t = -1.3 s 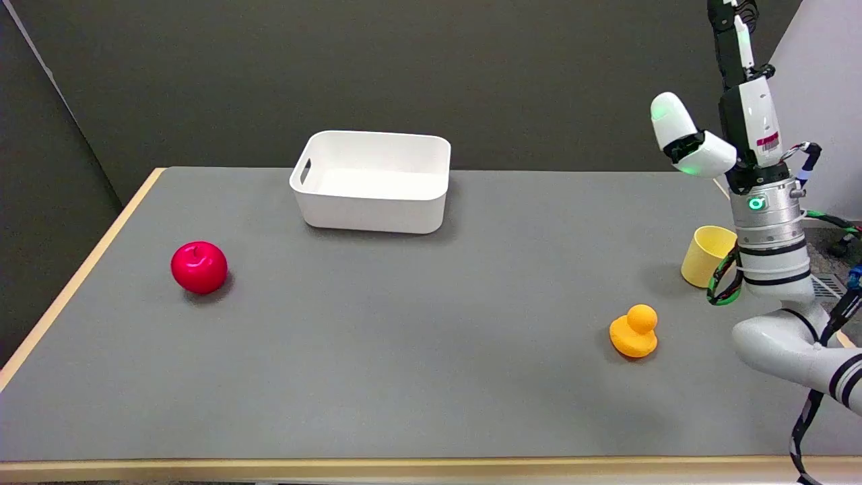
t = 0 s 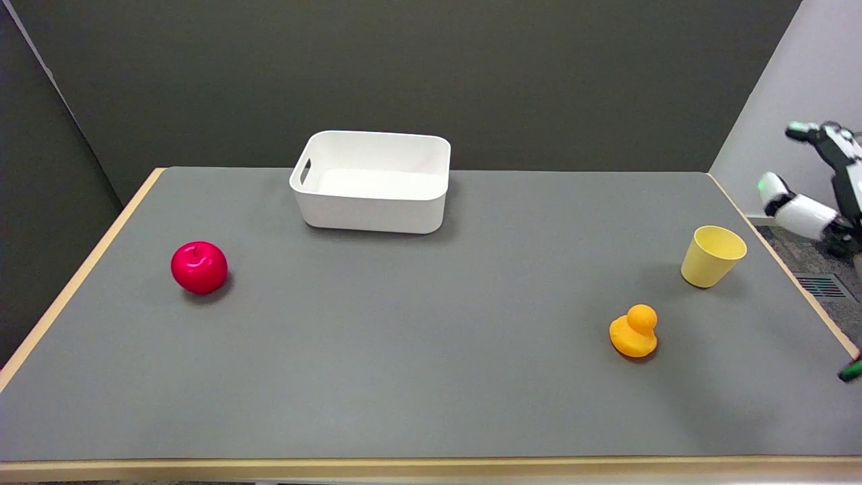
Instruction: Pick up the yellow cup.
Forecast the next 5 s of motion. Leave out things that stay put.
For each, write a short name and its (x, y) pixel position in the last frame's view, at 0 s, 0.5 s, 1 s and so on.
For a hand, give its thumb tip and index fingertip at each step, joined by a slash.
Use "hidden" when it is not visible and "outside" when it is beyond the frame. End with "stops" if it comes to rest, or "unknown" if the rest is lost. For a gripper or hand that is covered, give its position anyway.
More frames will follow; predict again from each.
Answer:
white five-fingered robot hand: (765, 178)/(789, 129) (779, 197)/(797, 153) (793, 216)/(805, 176) (807, 234)/(812, 199) (775, 254)/(779, 215) (742, 265)/(749, 224) (717, 268)/(725, 231) (712, 265)/(719, 231) (715, 262)/(722, 228) (718, 268)/(728, 237) (712, 274)/(722, 246)

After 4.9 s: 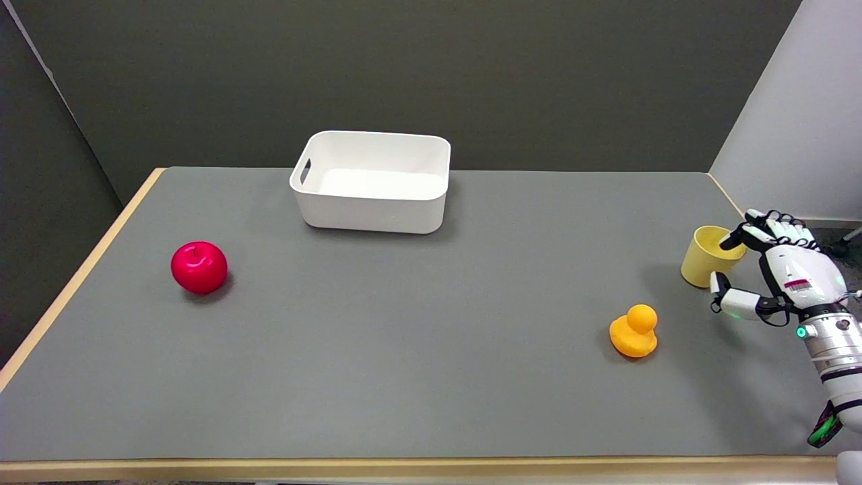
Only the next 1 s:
white five-fingered robot hand: (714, 275)/(723, 245) (704, 268)/(717, 251) (696, 265)/(706, 248)

